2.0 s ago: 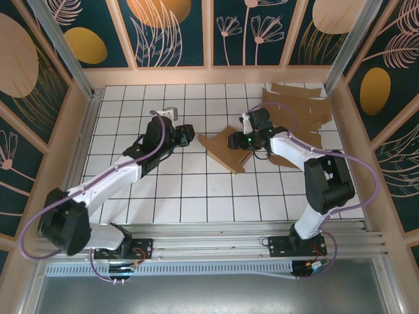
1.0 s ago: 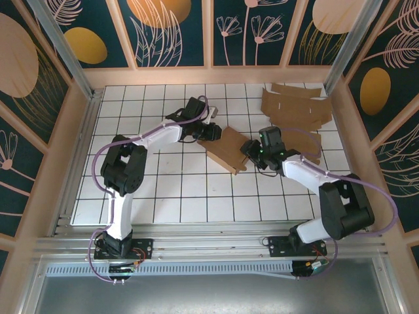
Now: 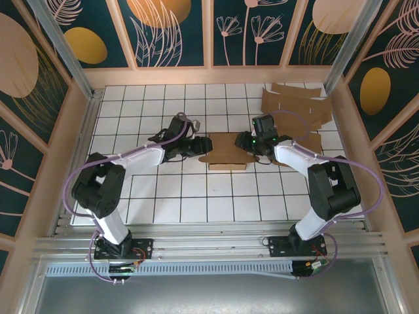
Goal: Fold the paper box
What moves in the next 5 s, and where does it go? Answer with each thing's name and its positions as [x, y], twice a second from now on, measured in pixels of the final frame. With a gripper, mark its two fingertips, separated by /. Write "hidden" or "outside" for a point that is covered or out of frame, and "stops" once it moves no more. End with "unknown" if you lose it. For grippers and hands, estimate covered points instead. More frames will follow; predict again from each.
robot's left gripper: [204, 149]/[212, 147] [205, 153]/[213, 150] [209, 155]/[215, 152] [208, 158]/[214, 156] [206, 160]/[213, 158] [204, 159]/[213, 157] [204, 156]/[214, 153] [202, 154]/[213, 149] [211, 157]/[220, 151] [218, 157]/[225, 150] [217, 153]/[221, 147]
robot's right gripper: [238, 141]/[247, 145] [238, 140]/[248, 144] [238, 144]/[246, 148] [241, 146]/[249, 149] [241, 152]/[249, 155] [239, 151]/[251, 155] [241, 152]/[246, 154] [248, 151]/[251, 153] [249, 150]/[251, 152] [249, 150]/[251, 151] [255, 138]/[267, 143]

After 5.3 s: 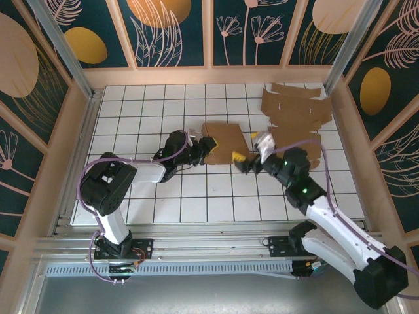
brown cardboard box: [225, 144] [220, 141] [216, 139] [215, 139] [216, 146] [217, 152] stops
robot's left gripper: [214, 152]/[218, 145] [211, 146]/[213, 138] [207, 149]/[209, 140] [198, 141]/[200, 127] [157, 117]/[176, 118] [164, 132]/[182, 143] [165, 136]/[183, 146] [166, 137]/[185, 146] [171, 135]/[187, 141] [175, 133]/[190, 140] [183, 136]/[191, 140]
robot's right gripper: [234, 153]/[250, 137] [227, 169]/[235, 147] [223, 152]/[227, 139] [225, 148]/[229, 138] [225, 143]/[226, 131] [221, 159]/[221, 149] [216, 161]/[218, 144] [210, 150]/[214, 131] [246, 134]/[258, 131] [239, 137]/[246, 135] [240, 141]/[243, 140]

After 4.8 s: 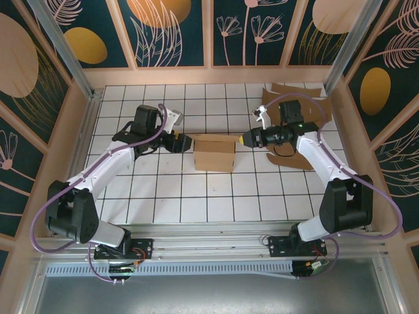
robot's left gripper: [180, 136]/[191, 141] [185, 137]/[189, 139] [189, 139]/[190, 140] [189, 141]/[190, 141] [194, 144]/[195, 144] [195, 145]/[195, 145] [195, 145]/[195, 145] [196, 147]/[197, 147] [198, 148]/[198, 148] [198, 147]/[198, 147] [192, 152]/[199, 154]
robot's right gripper: [240, 140]/[244, 139] [238, 140]/[240, 139] [236, 139]/[236, 139] [235, 137]/[236, 137] [236, 138]/[236, 138] [237, 139]/[237, 139] [237, 141]/[238, 141] [238, 143]/[238, 143] [238, 144]/[238, 144] [238, 144]/[239, 144] [236, 149]/[237, 149]

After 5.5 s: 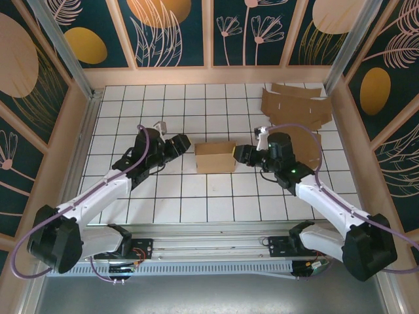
brown cardboard box: [215, 157] [215, 157] [215, 157] [215, 156] [215, 156] [215, 156] [217, 165] [219, 175] [222, 186] [214, 174] [195, 144]
robot's left gripper: [179, 146]/[189, 140] [183, 147]/[193, 136] [189, 151]/[192, 148] [182, 153]/[190, 145] [192, 152]/[197, 146] [193, 153]/[198, 149] [188, 154]/[198, 146] [200, 155]/[203, 153] [192, 179]/[203, 174] [199, 189]/[206, 186] [179, 141]/[185, 137]
robot's right gripper: [234, 150]/[241, 151] [237, 133]/[246, 139] [233, 143]/[238, 146] [233, 143]/[238, 145] [233, 144]/[238, 145] [234, 146]/[242, 148] [237, 144]/[250, 146] [240, 151]/[247, 153] [246, 173]/[257, 178] [234, 191]/[240, 195] [210, 143]/[214, 146]

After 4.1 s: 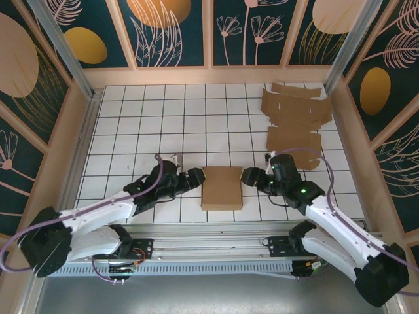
brown cardboard box: [222, 188] [213, 171] [188, 133] [175, 109] stops
flat cardboard box blank: [295, 125] [295, 125] [295, 125] [295, 125] [295, 125] [295, 125] [295, 125] [279, 127] [251, 133] [227, 140] [223, 142]
robot's left gripper: [192, 181]/[204, 175] [199, 182]/[204, 180] [172, 130]/[178, 127] [155, 108]/[161, 103] [147, 97]/[158, 89] [190, 136]/[205, 133] [191, 135]/[205, 133] [191, 132]/[206, 129] [161, 101]/[181, 102] [189, 84]/[200, 104] [197, 99]/[200, 109]
robot's right gripper: [242, 176]/[254, 181] [232, 188]/[237, 191] [203, 129]/[207, 132] [185, 106]/[190, 109] [252, 78]/[266, 85] [310, 106]/[328, 115] [323, 103]/[341, 110] [321, 109]/[321, 109] [259, 100]/[260, 99] [250, 109]/[250, 108] [241, 109]/[241, 109]

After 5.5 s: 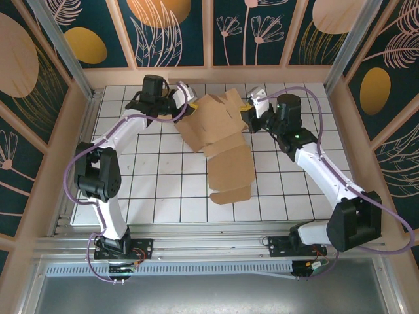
brown cardboard box: [175, 106] [175, 106] [175, 106] [175, 106] [175, 106] [175, 106] [175, 106] [171, 107] [165, 108] stops
flat cardboard box blank: [223, 142] [233, 130] [231, 132] [230, 135] [228, 137] [227, 137] [227, 137] [224, 139] [220, 141] stops
robot's left gripper: [196, 106]/[196, 106] [204, 99]/[204, 99] [208, 98]/[208, 98] [211, 103]/[211, 103] [213, 99]/[218, 112] [175, 101]/[195, 102] [176, 132]/[192, 129] [177, 136]/[194, 133] [176, 138]/[193, 135] [176, 139]/[193, 136] [172, 140]/[193, 136]
robot's right gripper: [240, 109]/[241, 109] [245, 104]/[252, 109] [229, 98]/[231, 110] [232, 96]/[233, 102] [233, 100]/[233, 101] [235, 93]/[240, 97] [247, 84]/[260, 84] [239, 97]/[247, 98] [238, 99]/[249, 100] [230, 89]/[241, 92] [227, 98]/[236, 101]

